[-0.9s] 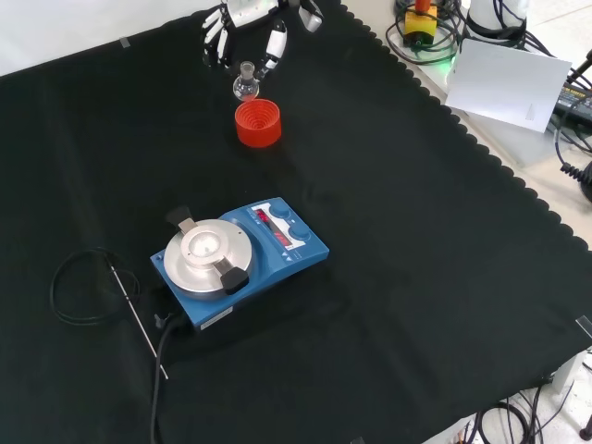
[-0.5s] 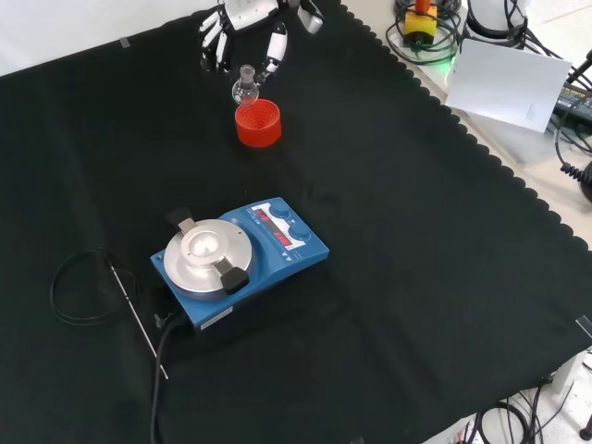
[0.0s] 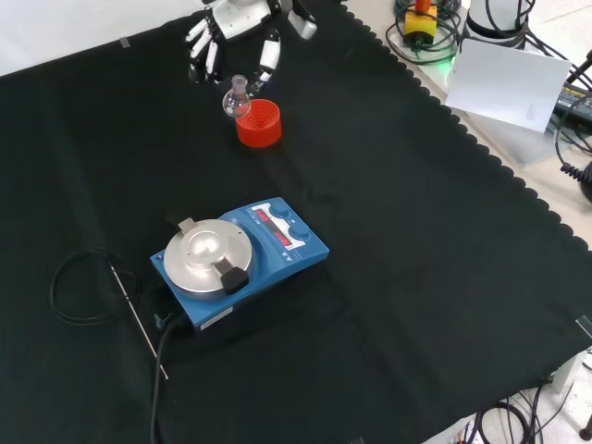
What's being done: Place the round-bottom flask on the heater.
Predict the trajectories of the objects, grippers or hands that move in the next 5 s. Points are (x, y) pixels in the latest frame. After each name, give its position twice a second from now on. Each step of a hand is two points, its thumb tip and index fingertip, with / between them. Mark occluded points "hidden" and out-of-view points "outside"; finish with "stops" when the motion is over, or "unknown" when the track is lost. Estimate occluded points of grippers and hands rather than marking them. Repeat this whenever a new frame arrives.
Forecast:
glass round-bottom flask: (237, 99) (207, 115) (205, 163) (211, 181) (212, 198) (209, 209) (208, 216) (206, 223) (206, 227) (205, 231) (204, 234)
robot hand: (250, 92)/(222, 86) (223, 106)/(191, 100) (222, 154)/(189, 151) (228, 173)/(195, 170) (228, 189)/(195, 188) (226, 201)/(192, 200) (225, 208)/(191, 208) (223, 215)/(188, 216) (222, 217)/(187, 219) (221, 220)/(187, 223) (221, 223)/(186, 227)

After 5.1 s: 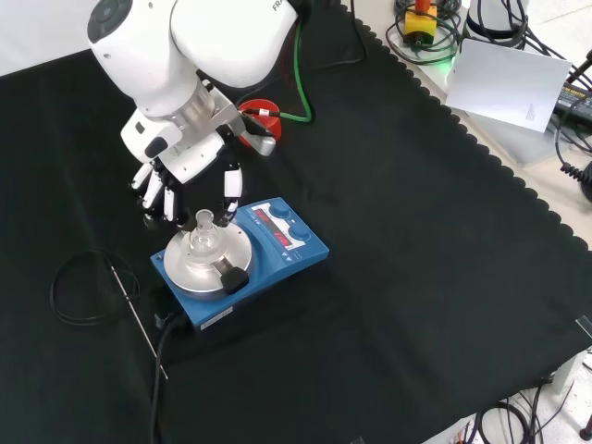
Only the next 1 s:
robot hand: (221, 224)/(186, 228) (217, 228)/(181, 231) (228, 220)/(172, 229)

